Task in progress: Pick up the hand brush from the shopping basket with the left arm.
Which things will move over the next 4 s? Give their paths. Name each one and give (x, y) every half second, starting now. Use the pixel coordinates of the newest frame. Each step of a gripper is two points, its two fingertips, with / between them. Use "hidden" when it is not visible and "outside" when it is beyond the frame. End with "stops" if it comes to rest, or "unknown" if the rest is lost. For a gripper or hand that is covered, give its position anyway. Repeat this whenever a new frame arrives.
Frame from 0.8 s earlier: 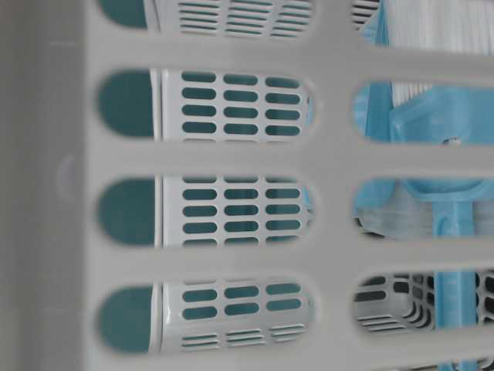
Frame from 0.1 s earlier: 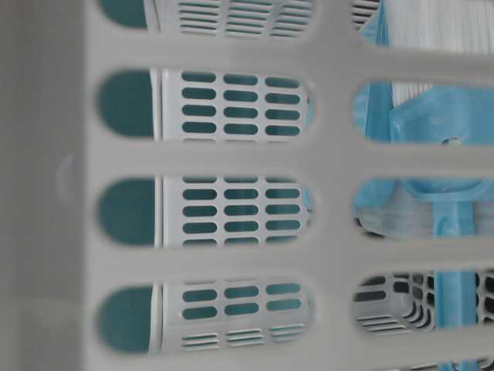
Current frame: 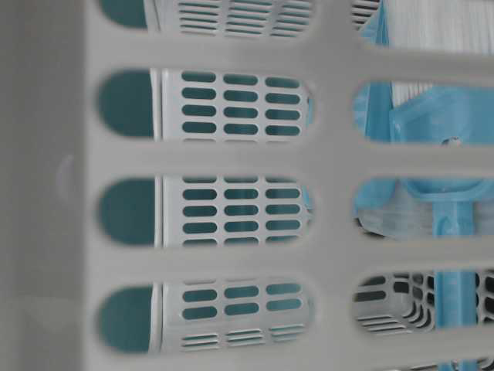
blue hand brush with white bristles: (448, 147) (448, 147) (448, 147) (448, 147) (448, 147) (448, 147) (447, 149) (438, 150) (406, 142)
black robot gripper: outside (122, 295)/(116, 291) (247, 301)/(236, 292) (393, 301)/(362, 290) (479, 300)/(443, 289) (492, 301)/(481, 290) (492, 300)/(492, 291) (491, 297)/(488, 292) (480, 294)/(465, 291)

